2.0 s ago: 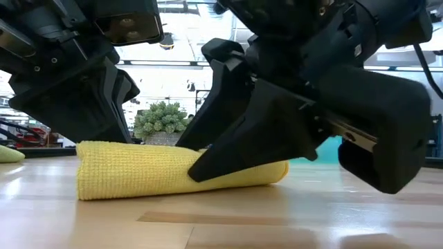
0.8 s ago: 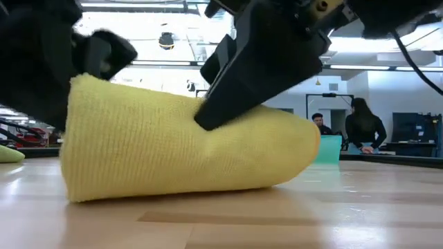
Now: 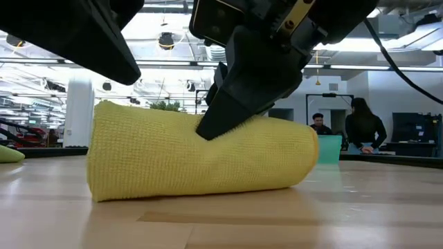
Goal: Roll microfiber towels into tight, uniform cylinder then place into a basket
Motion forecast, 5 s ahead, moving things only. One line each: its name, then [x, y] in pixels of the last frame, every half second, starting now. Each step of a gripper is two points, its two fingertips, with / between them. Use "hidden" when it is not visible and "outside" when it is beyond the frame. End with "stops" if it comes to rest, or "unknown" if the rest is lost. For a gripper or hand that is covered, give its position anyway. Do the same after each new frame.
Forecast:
yellow microfiber towel: [199, 154] [201, 157] [195, 165] [197, 165] [197, 166] [198, 168] [193, 167] [183, 167] [164, 166] [158, 164] [158, 163]
robot's left gripper: [140, 82]/[140, 82] [122, 132]/[122, 132] [145, 110]/[145, 110] [152, 144]/[152, 144] [138, 164]/[138, 164] [140, 163]/[140, 163] [129, 170]/[129, 170] [159, 133]/[159, 133] [119, 174]/[119, 174] [113, 180]/[113, 180] [112, 180]/[112, 180]
robot's right gripper: [206, 132]/[205, 134] [206, 133]/[205, 136] [198, 172]/[196, 173] [204, 168]/[197, 175] [215, 139]/[207, 149] [227, 142]/[223, 148] [231, 153]/[229, 156] [223, 153]/[221, 156] [200, 147]/[200, 150] [210, 139]/[211, 141] [234, 157]/[234, 157]

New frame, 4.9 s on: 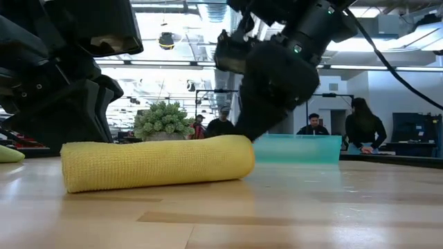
yellow microfiber towel: [158, 163] [157, 162] [156, 163] [157, 166] [179, 161] [221, 156] [227, 160] [237, 149] [233, 162] [232, 163] [234, 165]
robot's left gripper: [112, 180]/[112, 180] [113, 180]/[113, 180] [115, 180]/[115, 180] [115, 180]/[115, 180] [122, 150]/[122, 150] [123, 141]/[123, 141] [132, 127]/[132, 127] [133, 160]/[133, 160] [140, 157]/[140, 157] [180, 87]/[180, 87] [168, 134]/[168, 134]
robot's right gripper: [228, 153]/[228, 153] [245, 105]/[244, 105] [185, 141]/[174, 125] [179, 182]/[167, 163] [201, 169]/[198, 167] [281, 150]/[274, 154] [273, 163]/[267, 168] [279, 134]/[273, 140] [251, 163]/[248, 168] [249, 163]/[245, 170] [261, 148]/[241, 175]

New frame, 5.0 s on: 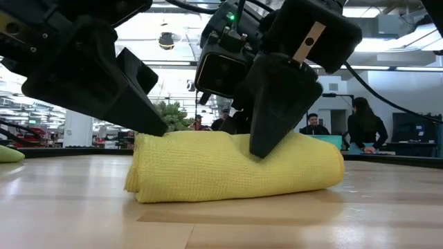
yellow microfiber towel: [234, 165] [241, 164] [253, 159] [285, 164] [275, 165] [266, 167] [265, 166] [275, 168] [279, 169] [306, 169] [352, 169]
robot's left gripper: [168, 134]/[168, 134] [162, 143]/[162, 143] [158, 149]/[158, 149] [163, 142]/[163, 142] [214, 100]/[214, 100] [209, 168]/[209, 168] [208, 169]/[208, 169] [214, 160]/[214, 160] [209, 167]/[209, 167] [218, 132]/[218, 132] [193, 113]/[193, 113]
robot's right gripper: [261, 148]/[241, 175] [270, 146]/[252, 173] [296, 107]/[278, 130] [369, 143]/[347, 167] [342, 153]/[330, 167] [337, 143]/[326, 157] [327, 102]/[315, 114] [319, 152]/[307, 162] [351, 142]/[337, 154] [403, 148]/[385, 161] [404, 58]/[384, 72]

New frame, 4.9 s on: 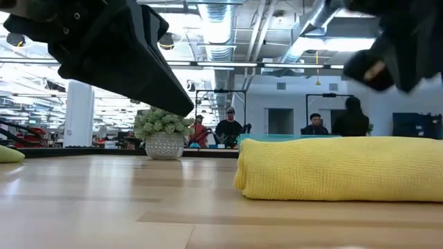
yellow microfiber towel: [352, 169] [352, 168] [356, 167] [364, 172] [350, 149] [293, 93] [281, 129] [278, 147] [278, 150] stops
robot's left gripper: [194, 112]/[194, 112] [194, 113]/[194, 113] [192, 116]/[192, 116] [191, 118]/[191, 118] [189, 121]/[189, 121] [188, 122]/[188, 122] [182, 159]/[182, 159] [196, 168]/[196, 168] [191, 172]/[191, 172] [187, 173]/[187, 173] [184, 172]/[184, 172]
robot's right gripper: [427, 77]/[404, 91] [363, 40]/[331, 68] [347, 147]/[313, 155] [380, 194]/[333, 187] [351, 163]/[343, 163] [284, 82]/[283, 83] [275, 134]/[275, 133] [272, 154]/[271, 153] [273, 141]/[272, 139] [271, 115]/[273, 115] [305, 79]/[304, 79]

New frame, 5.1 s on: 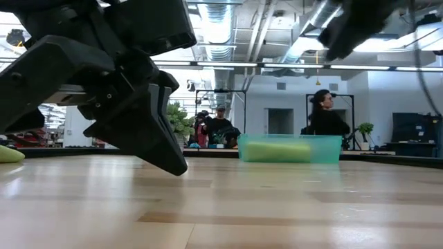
gray towel with teal trim: hidden hidden hidden hidden [206, 86] [286, 158] [291, 165] stops
robot's left gripper: [185, 172]/[185, 172] [194, 163]/[194, 163] [195, 156]/[195, 156] [196, 148]/[196, 148] [143, 11]/[143, 11] [152, 45]/[152, 45] [207, 104]/[207, 104] [273, 141]/[275, 153] [228, 152]/[223, 162] [110, 135]/[94, 144] [102, 171]/[89, 181]
robot's right gripper: [326, 59]/[326, 60] outside outside outside outside [374, 96]/[366, 92] outside/[442, 125] outside/[440, 119] outside outside outside

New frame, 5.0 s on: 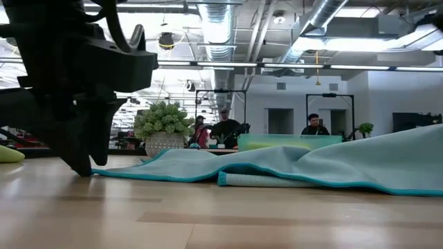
gray towel with teal trim: [291, 165] [291, 165] [291, 165] [291, 165] [291, 165] [293, 167] [281, 155] [285, 116] [200, 119] [173, 122] [233, 123]
robot's left gripper: [102, 171]/[89, 181] [108, 154]/[108, 154] [141, 33]/[141, 33] [104, 146]/[81, 156] [97, 177]/[90, 181] [111, 155]/[110, 155] [126, 103]/[126, 103] outside outside outside outside
robot's right gripper: outside outside outside outside outside outside outside outside outside outside [356, 102]/[308, 101]

